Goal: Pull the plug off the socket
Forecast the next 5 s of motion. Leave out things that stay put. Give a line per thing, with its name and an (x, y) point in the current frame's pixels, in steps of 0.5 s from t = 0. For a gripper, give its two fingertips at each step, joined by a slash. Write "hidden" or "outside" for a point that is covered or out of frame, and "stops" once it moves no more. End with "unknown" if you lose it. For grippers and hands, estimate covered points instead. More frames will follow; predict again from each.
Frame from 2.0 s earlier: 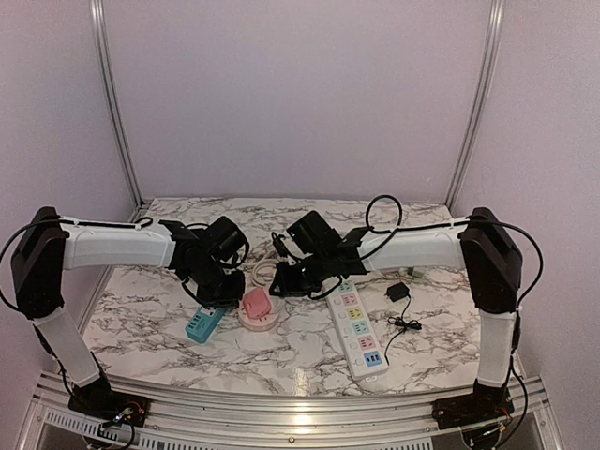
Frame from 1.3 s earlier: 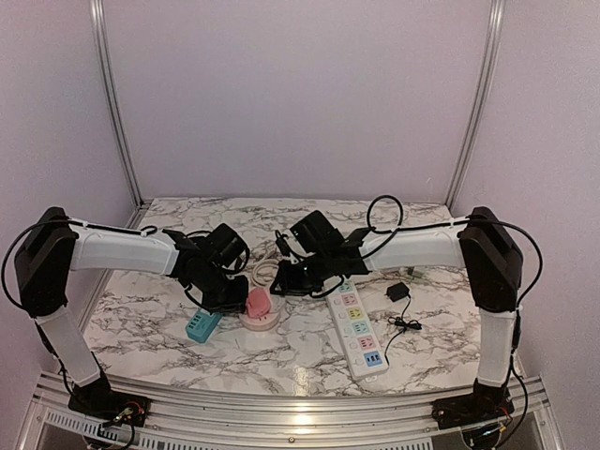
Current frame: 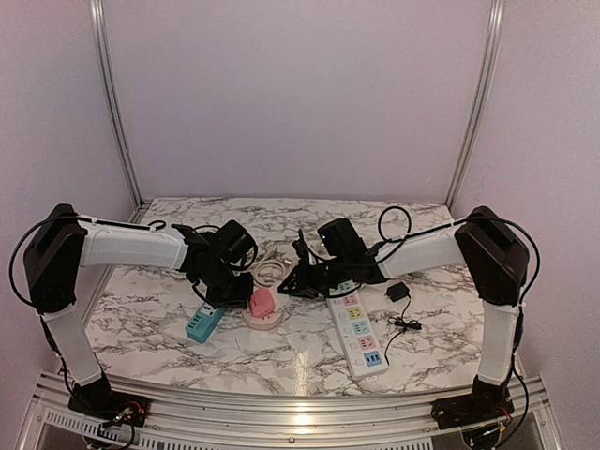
robot's left gripper: (245, 305)/(245, 305) (248, 288)/(260, 289) (246, 276)/(276, 290) (268, 274)/(288, 303) (276, 283)/(290, 308) (277, 288)/(288, 309) (273, 285)/(285, 305) (265, 284)/(278, 303) (250, 290)/(265, 309) (241, 293)/(257, 313) (267, 302)/(267, 302)

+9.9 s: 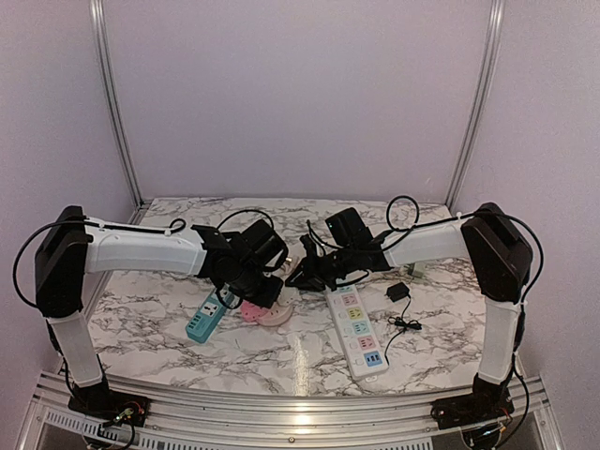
robot's left gripper: (272, 299)/(272, 299) (266, 299)/(277, 306) (266, 292)/(275, 301) (270, 295)/(276, 305) (272, 298)/(277, 308) (274, 298)/(279, 309) (273, 297)/(280, 308) (263, 291)/(269, 297) (259, 303)/(261, 305) (265, 303)/(266, 304) (266, 301)/(267, 301)

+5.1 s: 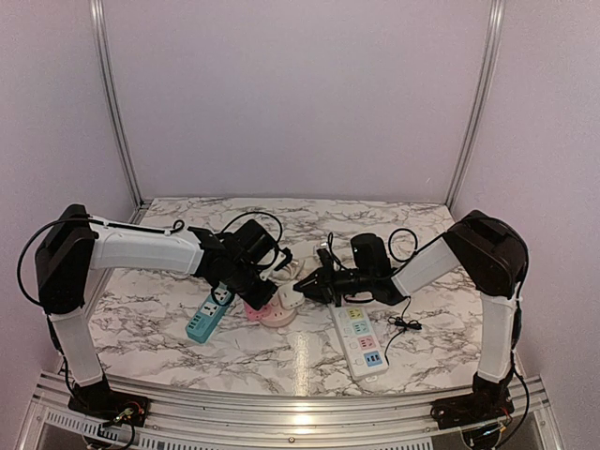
white plug adapter: (291, 296) (287, 283) (295, 278) (316, 256) (348, 218) (366, 226) (369, 235) (368, 239) (367, 240) (367, 240) hidden
robot's left gripper: (268, 301)/(268, 301) (271, 306)/(271, 306) (271, 302)/(273, 304) (265, 272)/(281, 280) (264, 245)/(288, 251) (256, 237)/(289, 245) (256, 233)/(290, 240) (256, 233)/(290, 240) (256, 233)/(290, 240) (230, 254)/(265, 257) (215, 295)/(245, 284)
robot's right gripper: (294, 288)/(296, 290) (290, 275)/(292, 278) (296, 271)/(297, 273) (315, 254)/(317, 256) (349, 205)/(353, 206) (365, 218)/(369, 218) (367, 229)/(371, 228) (360, 234)/(370, 231) (348, 239)/(363, 234) (328, 238)/(345, 234) (295, 286)/(302, 284)

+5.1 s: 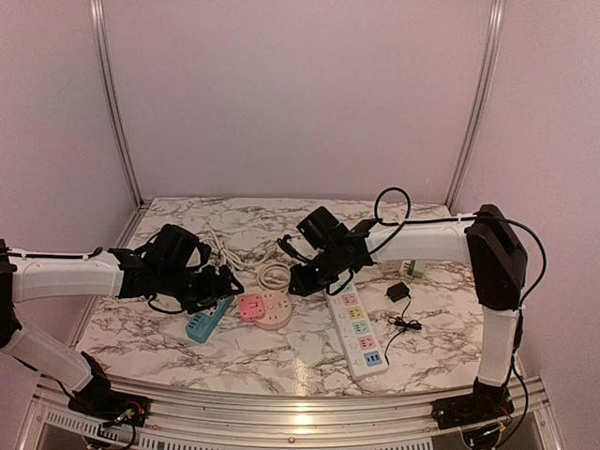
robot's left gripper: (217, 302)/(243, 289) (231, 307)/(249, 295) (235, 316)/(255, 301) (248, 308)/(260, 295) (252, 305)/(259, 297) (252, 304)/(256, 301) stops
robot's right gripper: (291, 290)/(295, 289) (280, 290)/(283, 289) (277, 299)/(279, 298) (275, 297)/(276, 297) (274, 297)/(276, 297) stops

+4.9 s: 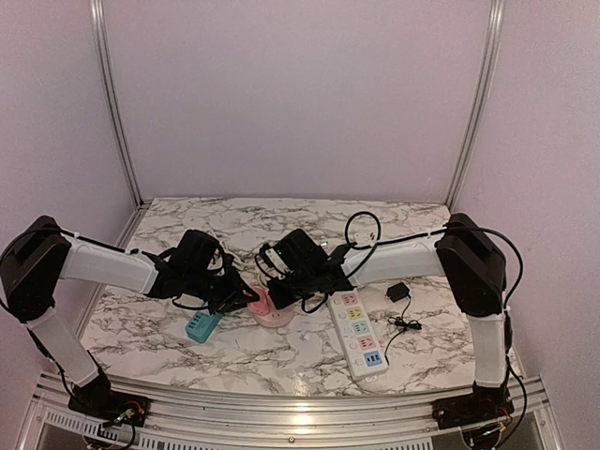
pink plug adapter: (257, 301) (258, 300) (258, 299) (258, 297) (260, 268) (221, 237) (173, 262) (171, 283) (175, 285) stops
robot's left gripper: (255, 301)/(259, 298) (255, 300)/(258, 297) (253, 298)/(256, 295) (253, 297)/(255, 293) (256, 270)/(257, 266) (221, 238)/(224, 235) (171, 257)/(176, 257) (166, 276)/(175, 277) (161, 275)/(193, 278) (174, 244)/(209, 240) (186, 210)/(218, 202)
robot's right gripper: (272, 299)/(272, 299) (269, 299)/(269, 299) (268, 298)/(268, 298) (268, 297)/(268, 297) (272, 296)/(272, 296) (287, 279)/(291, 278) (295, 247)/(304, 246) (315, 243)/(324, 242) (315, 242)/(326, 241) (314, 233)/(344, 229) (344, 206)/(378, 207)

